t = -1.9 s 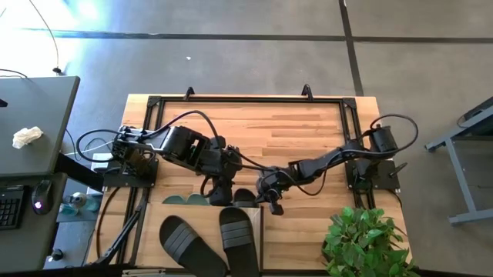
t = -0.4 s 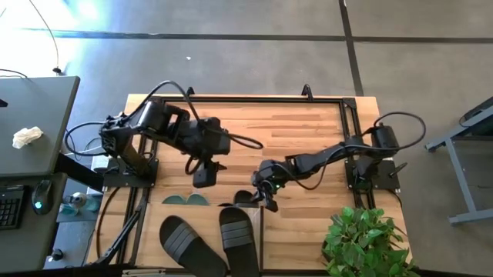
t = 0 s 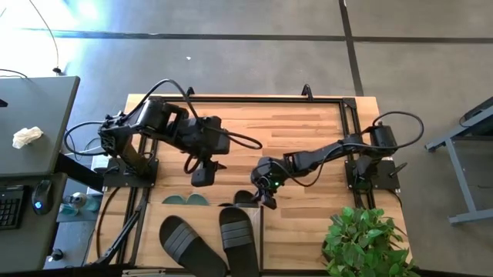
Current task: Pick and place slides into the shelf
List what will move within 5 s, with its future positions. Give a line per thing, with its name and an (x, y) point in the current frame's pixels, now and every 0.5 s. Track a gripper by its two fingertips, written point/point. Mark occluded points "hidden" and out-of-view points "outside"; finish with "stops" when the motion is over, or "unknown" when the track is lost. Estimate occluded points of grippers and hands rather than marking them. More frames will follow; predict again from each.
black slide with ribbed strap: (246, 219) (246, 219) (246, 219) (246, 219) (246, 219) (246, 218) (246, 214) (246, 206) stops
robot's left gripper: (227, 154)/(226, 168) (231, 153)/(230, 166) (231, 143)/(233, 156) stops
robot's right gripper: (253, 201)/(253, 201) (254, 201)/(254, 201) (253, 201)/(253, 201) (252, 204)/(252, 204) (249, 197)/(249, 197) (248, 195)/(248, 195) (246, 192)/(246, 192) (247, 184)/(247, 184) (247, 193)/(247, 193) (246, 171)/(246, 171) (250, 174)/(250, 174)

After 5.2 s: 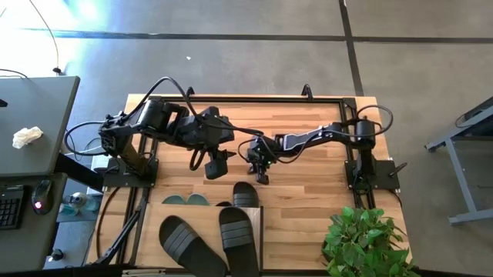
black slide with ribbed strap: (246, 210) (246, 215) (246, 222) stops
robot's left gripper: (233, 141)/(236, 154) (233, 141)/(236, 154) (234, 141)/(236, 154) (235, 152)/(237, 165) (226, 215)/(223, 231) (214, 266)/outside (205, 247)/(205, 262) (209, 242)/(209, 257) (209, 243)/(208, 258) stops
robot's right gripper: (248, 174)/(248, 174) (249, 189)/(249, 189) (251, 197)/(251, 197) (251, 196)/(251, 196) (251, 195)/(251, 195) (251, 194)/(251, 194) (251, 194)/(251, 194) (248, 187)/(248, 187) (242, 189)/(241, 185) (236, 191)/(235, 187) (231, 201)/(230, 196)

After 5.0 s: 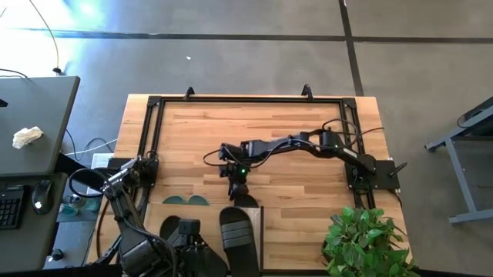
robot's right gripper: (231, 201)/(230, 196) (230, 209)/(229, 205) (227, 208)/(226, 204) (229, 212)/(227, 208) (229, 214)/(227, 209) (228, 213)/(227, 210) (226, 209)/(226, 209) (223, 204)/(223, 204) (222, 200)/(222, 200) (221, 197)/(221, 197) (221, 195)/(221, 195)

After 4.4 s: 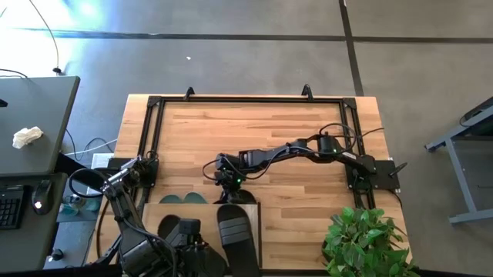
black slide with ribbed strap: (245, 218) (244, 214) (243, 210) stops
black slide: (223, 226) (222, 222) (221, 218) stops
black slide with ribbed strap: (237, 243) (237, 240) (237, 236) stops
robot's left gripper: (207, 245)/(206, 260) (208, 244)/(207, 259) (211, 240)/(210, 255) (211, 240)/(210, 255) (211, 241)/(210, 255) (211, 241)/(210, 255) (211, 241)/(210, 255) (211, 241)/(210, 256) (215, 230)/(214, 245) (218, 174)/(221, 186) (208, 141)/(211, 146)
robot's right gripper: (222, 197)/(222, 197) (221, 196)/(221, 196) (219, 189)/(219, 189) (218, 187)/(218, 187) (218, 188)/(218, 184) (218, 185)/(217, 180) (220, 174)/(220, 169) (228, 157)/(228, 152) (251, 158)/(250, 154) (256, 167)/(256, 166) (262, 163)/(262, 163)

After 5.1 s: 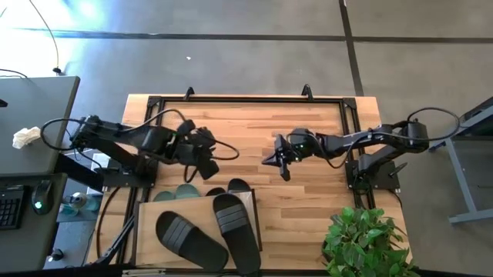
robot's left gripper: (212, 144)/(214, 148) (220, 150)/(220, 150) (221, 151)/(221, 151) (221, 153)/(221, 153) stops
robot's right gripper: (262, 163)/(262, 163) (258, 173)/(258, 173) (253, 185)/(253, 185) (255, 193)/(255, 193) (257, 200)/(257, 200) (256, 192)/(256, 192) (255, 196)/(255, 196) (256, 201)/(256, 201) (256, 186)/(256, 186) (247, 186)/(247, 186) (242, 189)/(242, 189)

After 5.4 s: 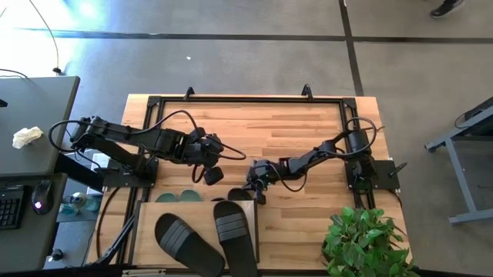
robot's left gripper: (221, 156)/(221, 157) (221, 157)/(221, 157) (221, 156)/(221, 157) (224, 154)/(224, 154) (221, 177)/(221, 177) (214, 171)/(214, 171) (212, 168)/(213, 168) (207, 196)/(207, 196) (195, 248)/(195, 248) (174, 266)/(175, 268) (174, 251)/(176, 252)
robot's right gripper: (243, 190)/(243, 190) (244, 192)/(244, 192) (244, 190)/(244, 190) (246, 179)/(246, 179) (257, 162)/(257, 162) (259, 161)/(259, 161) (259, 165)/(259, 165) (255, 170)/(255, 170) (254, 162)/(253, 158) (254, 155)/(252, 149) (255, 155)/(254, 149)

